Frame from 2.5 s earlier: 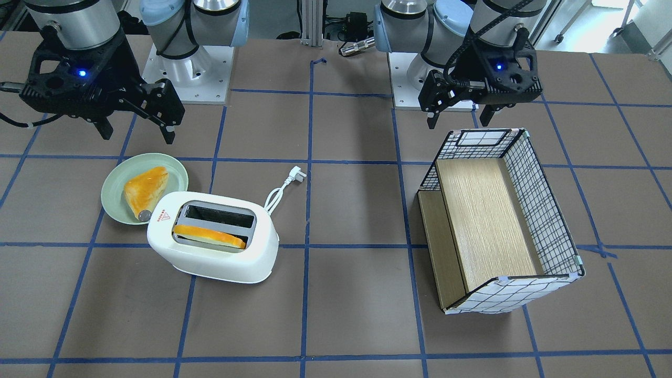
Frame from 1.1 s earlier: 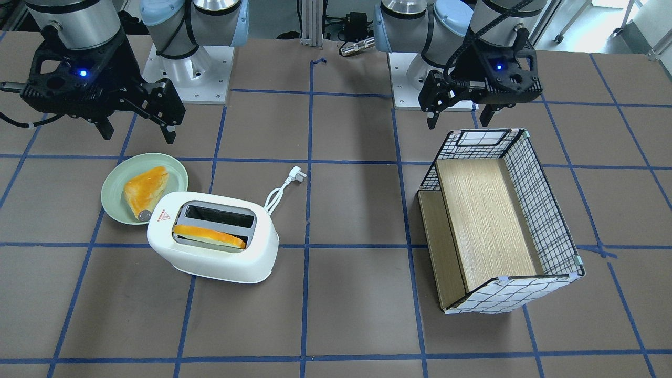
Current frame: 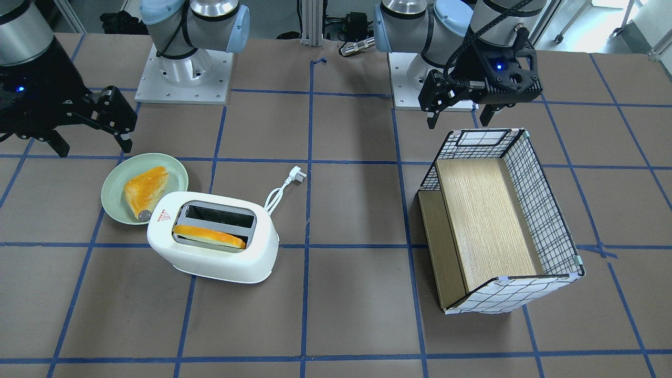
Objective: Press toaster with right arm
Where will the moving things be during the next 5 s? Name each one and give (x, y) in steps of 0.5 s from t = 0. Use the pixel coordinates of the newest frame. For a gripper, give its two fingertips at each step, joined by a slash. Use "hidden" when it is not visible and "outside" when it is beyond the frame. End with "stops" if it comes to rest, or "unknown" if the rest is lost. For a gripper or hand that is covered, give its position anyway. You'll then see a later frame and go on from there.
robot's right gripper: (114, 154)/(58, 160) (100, 180)/(82, 185) (107, 201)/(107, 201) (118, 205)/(118, 205) (136, 202)/(136, 202) (142, 202)/(142, 202) (141, 210)/(141, 210) (140, 215)/(139, 215) (144, 215)/(144, 215) (149, 215)/(149, 215) (152, 216)/(152, 217)

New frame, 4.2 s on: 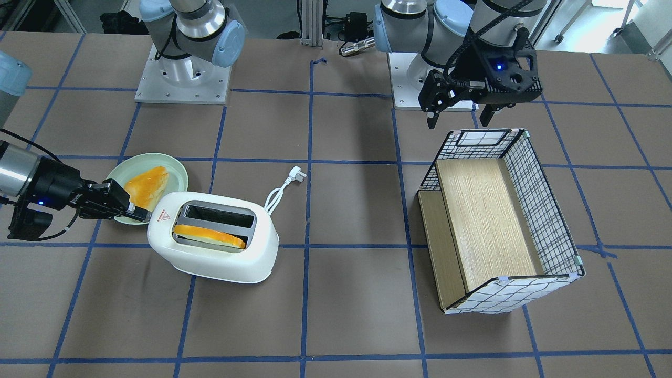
robot's right gripper: (147, 215)/(147, 215) (150, 216)/(150, 216) (153, 217)/(153, 217) (154, 217)/(154, 217) (148, 217)/(148, 217) (124, 211)/(123, 211) (82, 187)/(82, 187) (48, 149)/(41, 149) (93, 138)/(70, 135) (144, 134)/(86, 123) (163, 135)/(106, 124)

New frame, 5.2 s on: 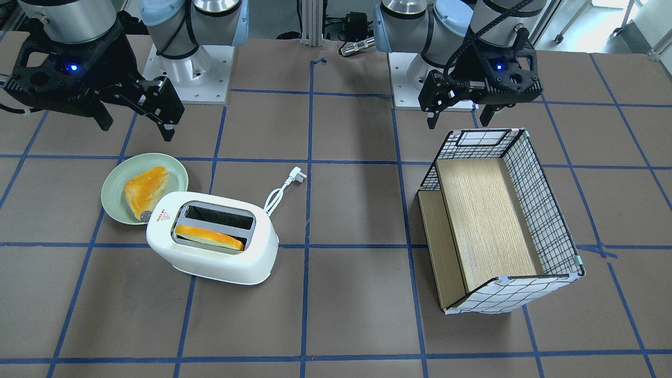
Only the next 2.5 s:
robot's right gripper: (168, 137)/(110, 126) (180, 153)/(122, 147) (156, 153)/(97, 144) (149, 145)/(91, 137) (166, 144)/(111, 138) (173, 144)/(118, 138)

